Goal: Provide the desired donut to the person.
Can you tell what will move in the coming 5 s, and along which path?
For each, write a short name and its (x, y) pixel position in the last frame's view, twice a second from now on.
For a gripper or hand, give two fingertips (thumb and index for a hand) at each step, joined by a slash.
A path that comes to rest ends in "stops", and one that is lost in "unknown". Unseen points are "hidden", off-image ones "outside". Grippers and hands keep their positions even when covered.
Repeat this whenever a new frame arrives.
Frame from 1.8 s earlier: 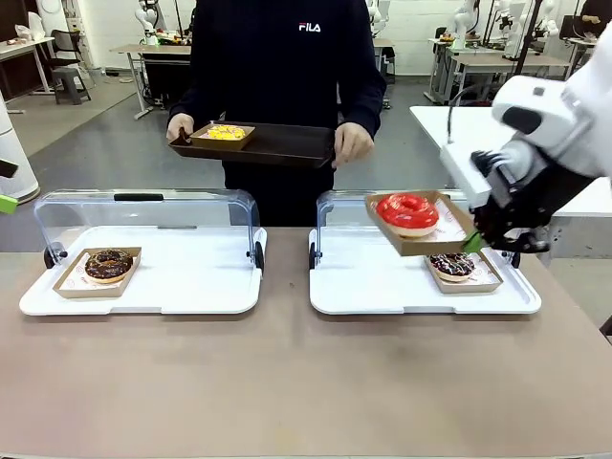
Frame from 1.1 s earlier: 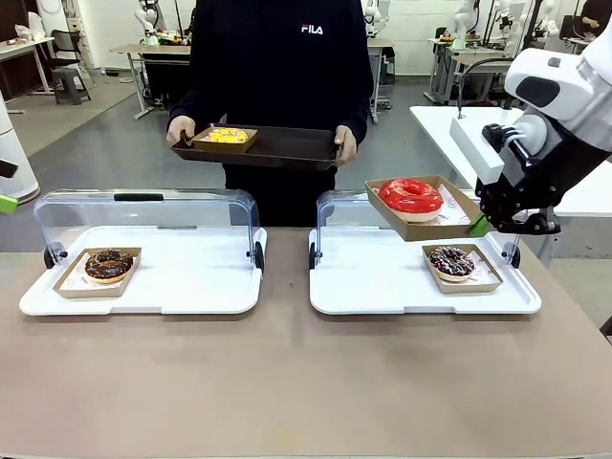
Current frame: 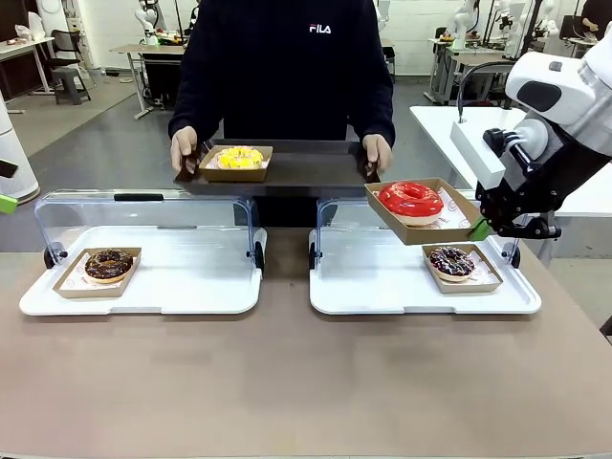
red glazed donut in paper box: (424, 210) (424, 210) (424, 210) (424, 210) (418, 202) (392, 159) (338, 135) (317, 148) (315, 162) (317, 166) (319, 168)
hand on the right: (372, 160)/(377, 172) (374, 167)/(381, 180) stops
robot's right gripper: (473, 237)/(474, 239) (473, 237)/(474, 239) (473, 237)/(474, 239) (473, 237)/(474, 239) (473, 237)/(474, 239) (439, 183)/(440, 184) (363, 143)/(364, 144) (343, 164)/(343, 165) (346, 178)/(346, 179) (346, 170)/(349, 180) (344, 161)/(351, 186)

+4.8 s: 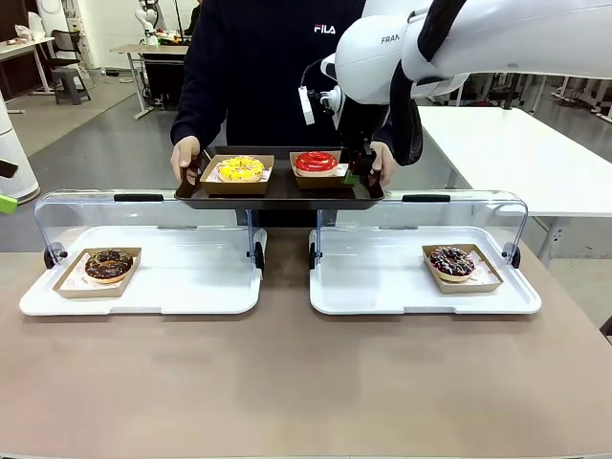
red glazed donut in paper box: (318, 168) (319, 168) (319, 167) (319, 165) (319, 151) (341, 140) (382, 129) (428, 123) (474, 142) hidden hidden
dark brown serving tray: (279, 178) (280, 177) (280, 176) (281, 174) (280, 159) (316, 152) (377, 144) (439, 140) (488, 155) (503, 165) (510, 170)
yellow glazed donut in paper box: (238, 174) (238, 173) (238, 173) (239, 170) (246, 155) (286, 150) (360, 145) (438, 143) (504, 161) hidden hidden
hand on the left: (184, 164)/(180, 180) (184, 163)/(180, 179) (185, 163)/(180, 178) (186, 161)/(182, 176) (204, 148)/(195, 161) (250, 153)/(243, 167) (340, 153)/(335, 165) (437, 156)/(430, 165) (515, 173)/(507, 185) (527, 178)/(520, 188) outside
hand on the right: (376, 169)/(382, 184) (376, 168)/(382, 183) (376, 167)/(382, 182) (376, 164)/(382, 179) (361, 149)/(365, 162) (376, 139)/(381, 148) (398, 123)/(406, 127) (422, 111)/(432, 111) (453, 128)/(462, 128) outside outside
robot's right gripper: (344, 164)/(349, 183) (343, 158)/(352, 187) (342, 156)/(352, 185) (343, 156)/(352, 184) (343, 151)/(350, 180) (428, 146)/(426, 179) (483, 182)/(478, 212) (493, 189)/(489, 217) (504, 188)/(493, 212) (511, 188)/(496, 211) (511, 187)/(497, 210)

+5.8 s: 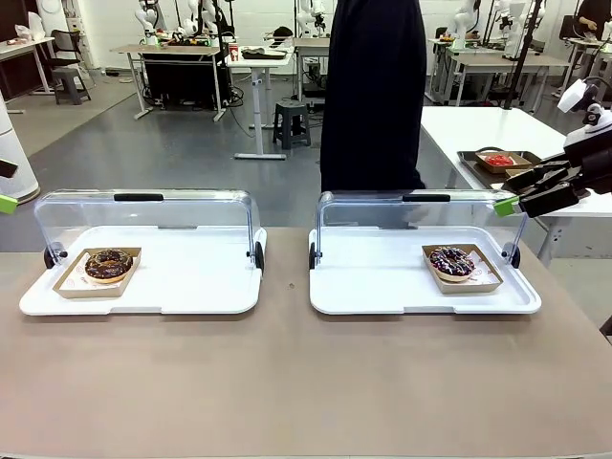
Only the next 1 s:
hand on the left: outside (414, 180)/(407, 190) (396, 187)/(390, 197)

